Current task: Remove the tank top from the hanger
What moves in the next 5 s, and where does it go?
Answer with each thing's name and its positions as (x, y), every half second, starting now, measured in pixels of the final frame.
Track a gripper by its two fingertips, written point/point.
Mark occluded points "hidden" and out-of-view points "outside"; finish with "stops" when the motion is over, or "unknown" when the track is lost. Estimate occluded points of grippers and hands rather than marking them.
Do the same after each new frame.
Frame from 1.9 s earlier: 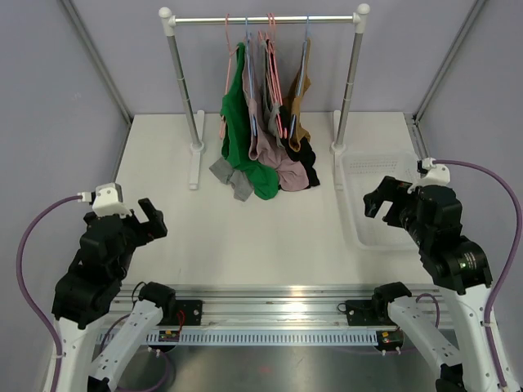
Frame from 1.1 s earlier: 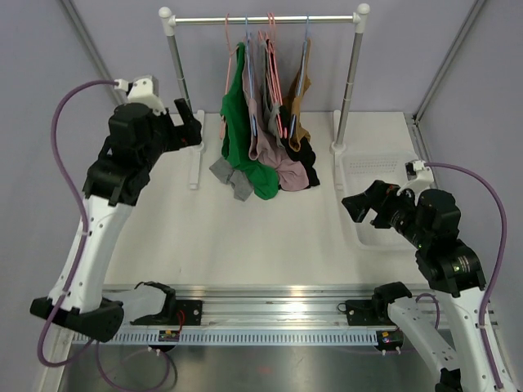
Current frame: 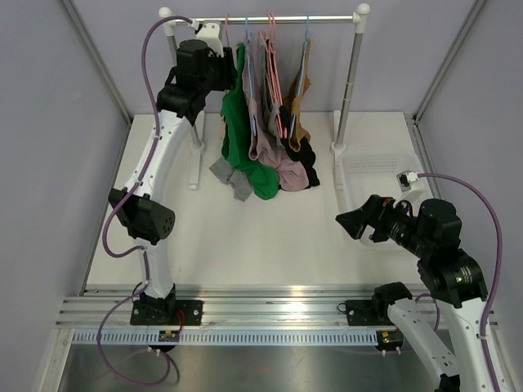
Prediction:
green tank top: (244, 139) (243, 139) (239, 137) (209, 155) (191, 181) (207, 230) (210, 238) (212, 237) (225, 235) (237, 233) (264, 247)
pink wire hanger: (230, 75) (229, 75) (222, 72) (179, 100) (159, 139) (209, 212) (217, 225) (217, 224) (220, 181) (222, 137) (186, 84)
robot's left gripper: (221, 72)/(235, 73) (231, 79)/(232, 79) (224, 72)/(225, 72) (191, 91)/(191, 91) (160, 159)/(161, 159) (217, 221)/(217, 221) (224, 224)/(224, 224) (222, 225)/(222, 225) (221, 226)/(221, 226) (218, 173)/(218, 174) (192, 111)/(193, 111)
robot's right gripper: (338, 216)/(360, 215) (337, 215)/(359, 215) (336, 215)/(358, 214) (335, 212)/(357, 211) (322, 203)/(336, 198) (285, 200)/(299, 200) (243, 206)/(261, 203) (262, 199)/(262, 199) (284, 188)/(284, 188) (295, 198)/(295, 198) (304, 226)/(304, 226)

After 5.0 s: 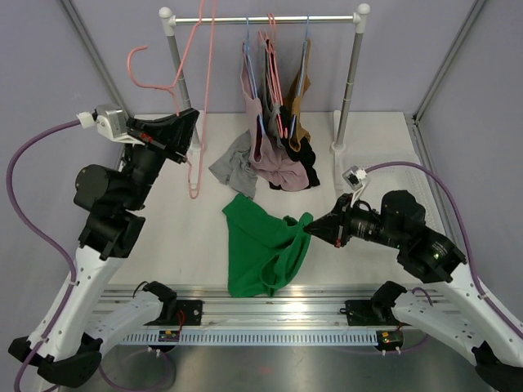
green tank top: (264, 247) (266, 250) (266, 251) (266, 251) (266, 251) (266, 251) (264, 249) (300, 213) (346, 191) (363, 201) (380, 211)
pink wire hanger: (186, 83) (202, 119) (209, 108) (212, 87) (213, 72) stops
robot's left gripper: (195, 109)/(195, 109) (204, 144)/(204, 144) (211, 88)/(212, 88) (210, 68)/(210, 67) (188, 73)/(217, 67) (145, 149)/(177, 140) (149, 201)/(180, 196) (149, 208)/(180, 202) (149, 208)/(179, 202) (157, 170)/(189, 169) (211, 107)/(245, 109)
robot's right gripper: (305, 226)/(305, 226) (273, 235)/(300, 228) (286, 232)/(312, 227) (290, 237)/(314, 231) (281, 246)/(307, 238) (257, 258)/(282, 244) (269, 249)/(269, 249) (308, 193)/(308, 193) (393, 163)/(393, 163) (369, 172)/(402, 179) (339, 189)/(364, 195)

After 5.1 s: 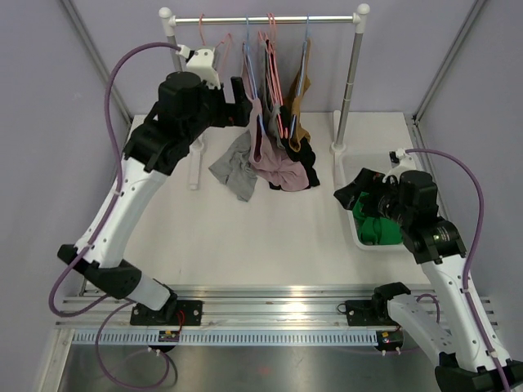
mauve tank top: (268, 140) (266, 140) (265, 140) (263, 140) (258, 133) (247, 161) (246, 212) (249, 226) stops
blue wire hanger: (253, 77) (251, 77) (247, 77) (245, 76) (232, 69) (222, 107) (223, 191) (228, 226) (230, 227) (230, 222) (231, 210)
robot's left gripper: (216, 102)/(250, 104) (234, 79)/(262, 79) (244, 78)/(251, 79) (241, 81)/(242, 81) (234, 73)/(234, 73) (219, 97)/(219, 97) (208, 209)/(208, 209) (224, 237)/(224, 237) (226, 236)/(226, 236) (226, 237)/(226, 237) (219, 243)/(219, 243)
robot's right gripper: (337, 192)/(360, 197) (335, 200)/(356, 201) (336, 204)/(357, 202) (337, 204)/(357, 201) (340, 204)/(361, 200) (344, 201)/(366, 194) (321, 200)/(332, 194) (283, 211)/(300, 204) (264, 208)/(280, 202) (270, 196)/(270, 196) (288, 181)/(288, 181)

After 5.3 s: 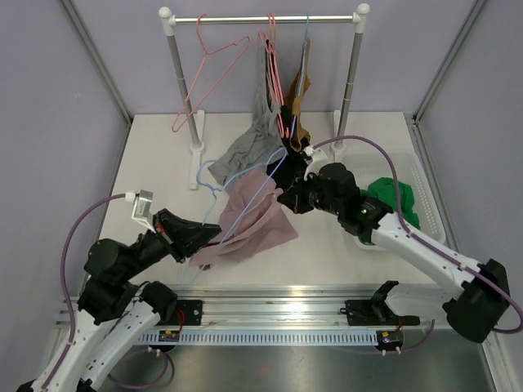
mauve tank top: (248, 223) (255, 229) (261, 237) (265, 242) (266, 244) (266, 244) (266, 244) (266, 244) (266, 244) (301, 215) (357, 170)
blue wire hanger: (231, 203) (221, 167) (206, 138) (206, 131) (217, 120) (217, 69) (223, 71) stops
robot's left gripper: (220, 226)/(220, 226) (228, 163)/(228, 164) (207, 143)/(207, 143) (209, 162)/(209, 162) (220, 119)/(220, 119) (221, 71)/(221, 71) (221, 76)/(228, 73) (188, 100)/(211, 92) (165, 159)/(191, 159) (173, 199)/(201, 202) (167, 201)/(196, 201)
robot's right gripper: (280, 198)/(280, 198) (282, 214)/(282, 214) (300, 224)/(300, 224) (265, 244)/(291, 234) (284, 224)/(312, 216) (286, 226)/(314, 218) (281, 233)/(308, 223) (263, 246)/(287, 232) (263, 249)/(265, 248) (281, 216)/(281, 216) (363, 140)/(363, 140)

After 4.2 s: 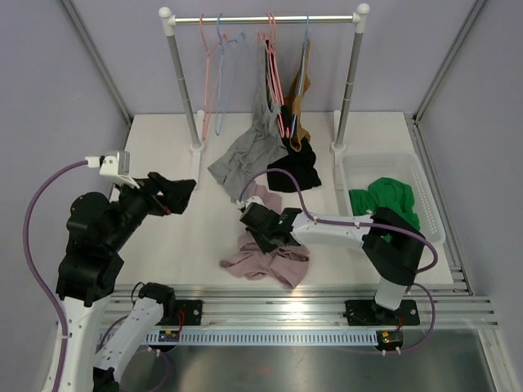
mauve tank top: (266, 243) (322, 198) (377, 158) (387, 200) (387, 200) (391, 198) stops
pink wire hanger: (272, 78) (272, 78) (272, 78) (272, 78) (272, 78) (272, 78) (272, 78) (269, 78) (263, 77) (255, 75) (243, 73)
robot's left gripper: (166, 179)/(194, 180) (171, 202)/(200, 203) (162, 201)/(192, 200) (171, 199)/(199, 199) (209, 156)/(239, 161) (238, 103)/(272, 104) (240, 86)/(268, 85) (253, 89)/(275, 88) (262, 92)/(265, 92) (258, 84)/(259, 84) (248, 73)/(249, 73)
robot's right gripper: (266, 245)/(266, 245) (300, 191)/(300, 191) (410, 126)/(410, 126) (371, 161)/(400, 164) (353, 162)/(383, 169) (337, 189)/(359, 193) (341, 204)/(362, 203) (339, 206)/(359, 205) stops

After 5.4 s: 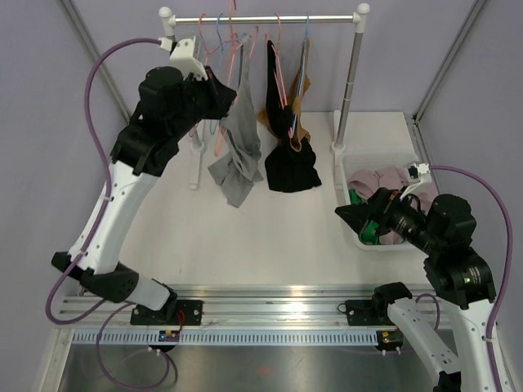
gray tank top: (237, 144) (236, 191) (234, 224) (235, 224) (239, 222) (243, 219) (250, 216) (253, 217) (253, 222) (252, 227) (253, 231)
pink wire hanger: (234, 77) (228, 158) (226, 217) (227, 221) (228, 225) (230, 217) (233, 216) (237, 222) (240, 219) (230, 162) (226, 99)
robot's left gripper: (234, 92)/(234, 92) (202, 188)/(202, 188) (218, 238)/(218, 238) (216, 239)/(216, 239) (216, 245)/(216, 245) (217, 240)/(217, 240) (228, 228)/(228, 228) (225, 243)/(225, 243) (228, 245)/(228, 245) (217, 213)/(217, 214) (230, 138)/(230, 138)
robot's right gripper: (337, 208)/(357, 205) (314, 193)/(322, 190) (245, 212)/(261, 204) (252, 202)/(252, 202) (293, 175)/(293, 175) (289, 184)/(289, 184) (323, 177)/(323, 177) (322, 176)/(322, 176) (321, 174)/(321, 174) (304, 206)/(304, 206) (312, 227)/(312, 227)

